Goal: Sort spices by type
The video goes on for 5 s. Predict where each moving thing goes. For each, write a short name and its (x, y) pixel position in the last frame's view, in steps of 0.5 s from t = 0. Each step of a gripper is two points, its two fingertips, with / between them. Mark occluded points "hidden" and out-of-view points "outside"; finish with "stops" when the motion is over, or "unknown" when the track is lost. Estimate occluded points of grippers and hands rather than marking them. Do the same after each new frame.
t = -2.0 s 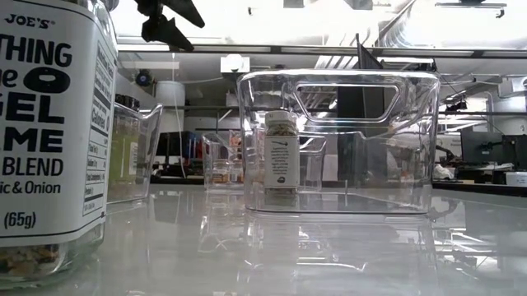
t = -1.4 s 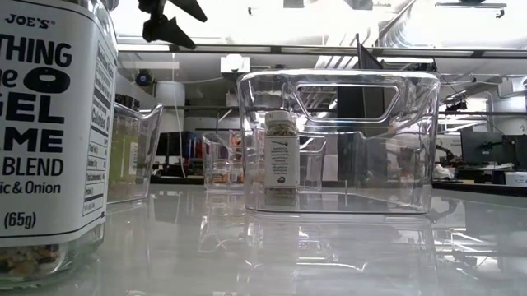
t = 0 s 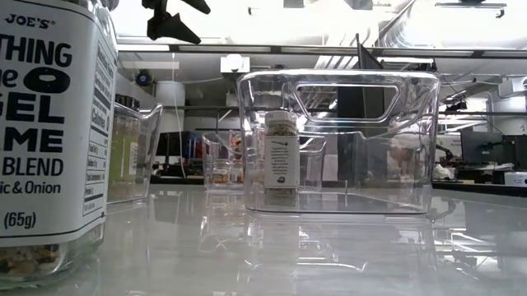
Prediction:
white-capped spice jar: hidden (486, 4) hidden hidden hidden hidden hidden (256, 31) (264, 53) (273, 80) (277, 119)
robot's left gripper: (201, 43)/(210, 15) (218, 16)/outside outside outside outside outside outside (252, 50)/(246, 43) (261, 61)/(259, 51) (277, 90)/(274, 77) (273, 145)/(268, 138)
robot's right gripper: outside outside outside/(405, 11) outside outside outside outside outside/(358, 16) (417, 20)/(435, 50) (411, 29)/(431, 54) (409, 28)/(430, 54)

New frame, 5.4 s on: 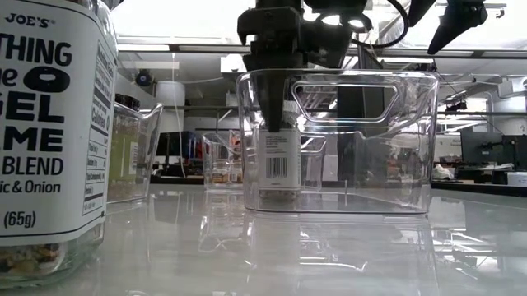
clear plastic bin: (338, 143) (338, 143) (338, 143) (338, 143) (338, 143) (318, 145) (314, 146) (314, 146) (321, 146) (326, 146) (326, 146)
robot's left gripper: (279, 141)/(275, 135) (276, 65)/(272, 47) (310, 68)/(310, 68) (280, 120)/(280, 120) (287, 138)/(287, 138) (285, 131)/(285, 131) (255, 43)/(255, 43) (228, 126)/(228, 126) (253, 139)/(253, 139) (256, 138)/(256, 138) (258, 137)/(258, 137)
robot's right gripper: (409, 28)/(429, 54) (409, 28)/(429, 54) (410, 28)/(429, 53) (407, 30)/(427, 54) (404, 31)/(424, 54) (397, 23)/(415, 50) (341, 79)/(351, 90) (318, 148)/(318, 148) (295, 148)/(295, 148) (309, 149)/(309, 149) (299, 160)/(299, 160)

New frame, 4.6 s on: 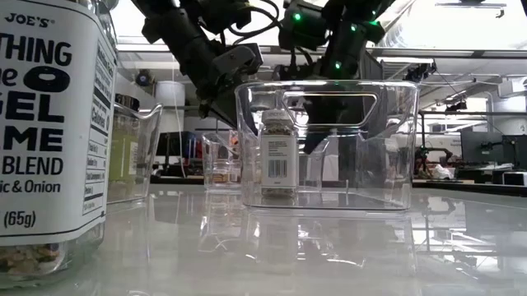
robot's left gripper: (256, 138)/(256, 138) (262, 134)/(262, 134) (265, 129)/(265, 129) (217, 78)/(217, 78) (218, 23)/(218, 23) outside outside outside outside stops
robot's right gripper: (307, 153)/(307, 153) (294, 157)/(294, 157) (310, 154)/(310, 154) (327, 84)/(327, 84) outside outside outside outside outside/(82, 44) outside/(73, 81) outside/(36, 50)

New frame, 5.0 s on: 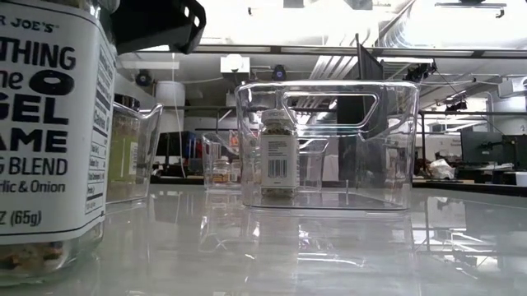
everything bagel seasoning jar: (40, 129) hidden (333, 12) (323, 111) (322, 131) (322, 151) (319, 158) stops
robot's left gripper: outside (157, 14)/(157, 14) (156, 10)/(156, 10) outside outside outside outside outside outside (160, 27)/(160, 27) (157, 59)/(157, 59)
robot's right gripper: outside/(36, 50) outside outside (310, 98)/(310, 104) (323, 128)/(320, 131) (314, 137)/(314, 138) (309, 133)/(310, 134) (298, 119)/(300, 120) (318, 73)/(319, 77) (352, 60)/(352, 61) (380, 46)/(380, 46)

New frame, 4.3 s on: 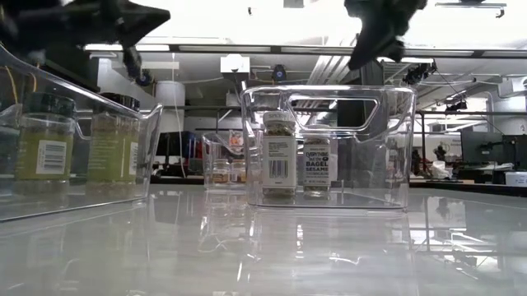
robot's left gripper: (175, 14)/(175, 14) (159, 61)/(159, 61) (157, 59)/(157, 59) (157, 59)/(157, 59) (157, 59)/(157, 59) (154, 53)/(154, 53) (134, 26)/(134, 26) (136, 69)/(136, 69) stops
robot's right gripper: (349, 68)/(350, 69) (359, 55)/(359, 55) (398, 28)/(398, 28) (384, 61)/(384, 61) (390, 94)/(390, 94) (415, 115)/(415, 115) (419, 54)/(419, 54) (419, 67)/(418, 68) (419, 71)/(418, 72) stops

